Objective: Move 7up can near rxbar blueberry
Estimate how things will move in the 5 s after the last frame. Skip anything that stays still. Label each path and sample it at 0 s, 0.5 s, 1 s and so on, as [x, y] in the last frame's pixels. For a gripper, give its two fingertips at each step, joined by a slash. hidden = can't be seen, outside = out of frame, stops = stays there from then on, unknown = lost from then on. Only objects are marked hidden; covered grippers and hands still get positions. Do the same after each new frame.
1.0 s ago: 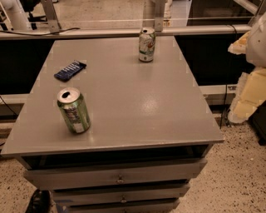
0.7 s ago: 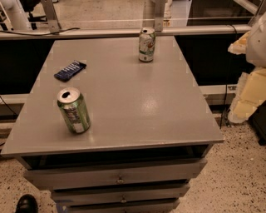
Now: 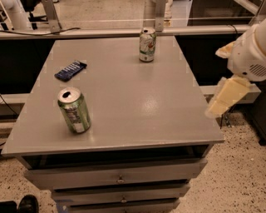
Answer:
white and green 7up can: [147, 45] [147, 45] [147, 45] [147, 45] [147, 45] [147, 45] [147, 45] [147, 45] [147, 45] [144, 44] [136, 44]
robot gripper: [209, 114]/[217, 53] [191, 92]/[209, 43] [176, 74]/[199, 34] [163, 58]/[189, 25] [159, 53]/[186, 22] [156, 53]/[186, 23] [150, 51]/[184, 25] [146, 50]/[178, 28] [141, 50]/[172, 29] [137, 48]/[153, 33] [128, 46]/[140, 35]

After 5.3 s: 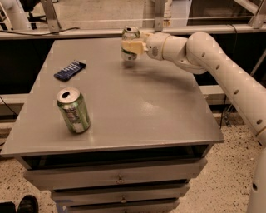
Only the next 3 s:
white and green 7up can: [130, 44] [110, 47] [96, 52] [89, 55] [85, 54] [84, 55] [86, 61]
robot gripper: [123, 45]/[130, 37] [103, 48]/[110, 39] [88, 54]/[96, 42] [81, 57]/[89, 45] [77, 56]/[84, 44] [76, 57]/[86, 42] [76, 64]/[95, 37]

